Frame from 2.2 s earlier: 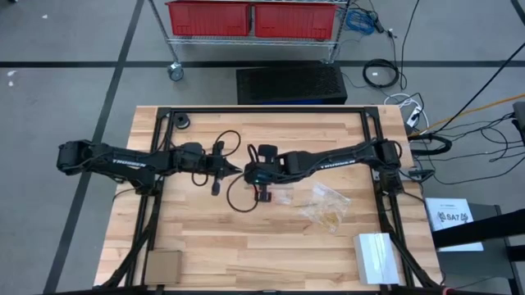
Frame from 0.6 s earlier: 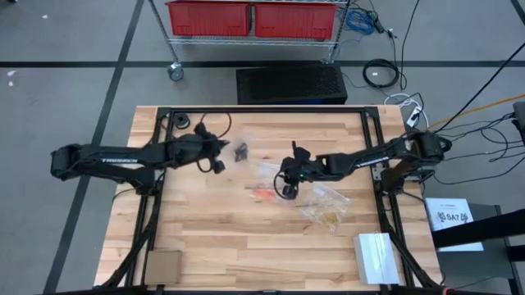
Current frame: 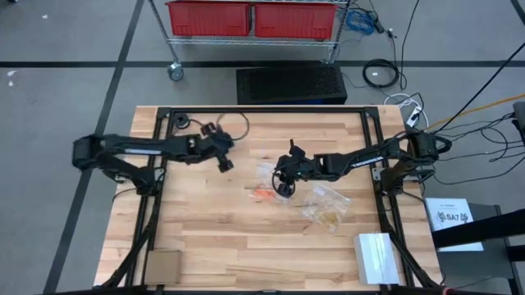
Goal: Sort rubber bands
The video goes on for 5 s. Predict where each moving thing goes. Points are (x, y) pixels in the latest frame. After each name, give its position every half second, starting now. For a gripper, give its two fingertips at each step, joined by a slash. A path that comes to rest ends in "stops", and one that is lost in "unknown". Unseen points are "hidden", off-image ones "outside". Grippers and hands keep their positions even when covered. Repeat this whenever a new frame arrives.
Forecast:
clear bag of black rubber bands: (226, 148) (247, 151) (254, 153) (251, 153) (244, 159) (256, 160) (259, 163) (260, 165) stops
robot's left gripper: (228, 143)/(228, 143) (257, 145)/(259, 151) (253, 139)/(254, 144) (250, 134)/(251, 139) (242, 133)/(242, 138) (242, 136)/(241, 142) (248, 147)/(245, 153) (248, 152)/(245, 157) (246, 156)/(246, 156) stops
robot's right gripper: (273, 173)/(275, 169) (270, 176)/(274, 171) (265, 162)/(274, 157) (262, 154)/(270, 152) (259, 149)/(259, 149) (265, 152)/(265, 152) (266, 156)/(266, 156) (266, 156)/(266, 156) (267, 157)/(267, 157) (255, 164)/(257, 155) (250, 159)/(252, 154)

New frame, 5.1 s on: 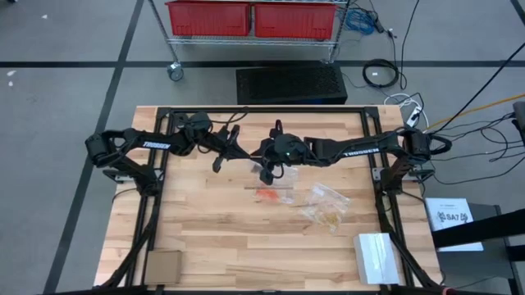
clear bag of black rubber bands: (263, 166) (260, 164) (259, 164) (258, 164) (258, 164) (258, 164) (258, 164) (256, 163) (251, 161) (245, 159) (243, 158)
robot's left gripper: (249, 156)/(249, 156) (249, 153)/(249, 153) (248, 151)/(248, 151) (248, 150)/(248, 150) (247, 150)/(247, 150) (247, 150)/(247, 150) (247, 150)/(247, 150) (247, 150)/(247, 150) (232, 145)/(232, 145) (227, 143)/(228, 147) (239, 156)/(239, 161)
robot's right gripper: (250, 157)/(251, 154) (257, 158)/(258, 157) (273, 162)/(273, 162) (283, 164)/(283, 164) (284, 160)/(285, 158) (279, 162)/(281, 155) (282, 158)/(282, 158) (288, 161)/(289, 159) (288, 162)/(291, 153) (289, 167)/(292, 159) (283, 171)/(284, 170)

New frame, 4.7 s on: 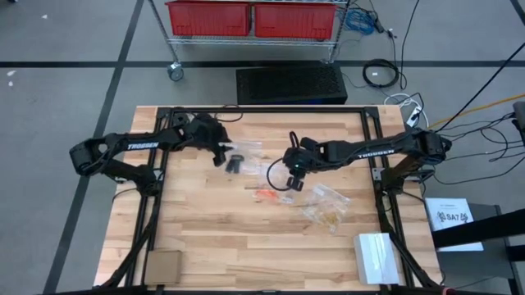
clear bag of black rubber bands: (243, 158) (243, 158) (240, 171) (227, 181) (228, 179) (228, 176) stops
clear bag of yellow rubber bands: (326, 206) (326, 206) (326, 206) (326, 206) (326, 206) (326, 206) (325, 204) (323, 193) (321, 181) stops
robot's left gripper: (230, 142)/(232, 149) (241, 161)/(241, 162) (232, 176)/(232, 176) (231, 184)/(231, 184) (234, 164)/(234, 164) (223, 161)/(223, 161) (227, 160)/(227, 160) (229, 162)/(229, 162) (230, 161)/(230, 161) (231, 152)/(231, 152) (224, 149)/(224, 149)
robot's right gripper: (289, 168)/(291, 163) (282, 172)/(282, 171) (278, 177)/(278, 177) (276, 180)/(276, 180) (278, 174)/(278, 174) (303, 185)/(303, 185) (328, 195)/(328, 195) (329, 177)/(329, 177) (322, 169)/(322, 169) (318, 162)/(318, 162) (304, 152)/(304, 152)

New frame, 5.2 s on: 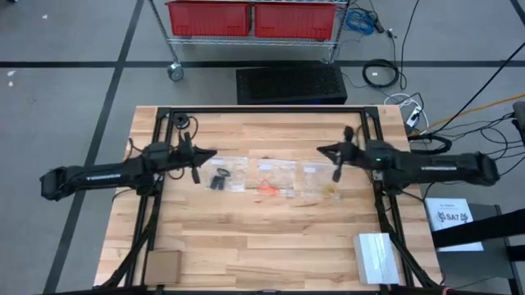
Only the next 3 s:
robot's left gripper: (218, 152)/(218, 152) (201, 149)/(201, 149) (201, 145)/(201, 145) stops
robot's right gripper: (316, 148)/(316, 148) (338, 144)/(338, 144) (332, 150)/(332, 150) (334, 144)/(334, 144) stops

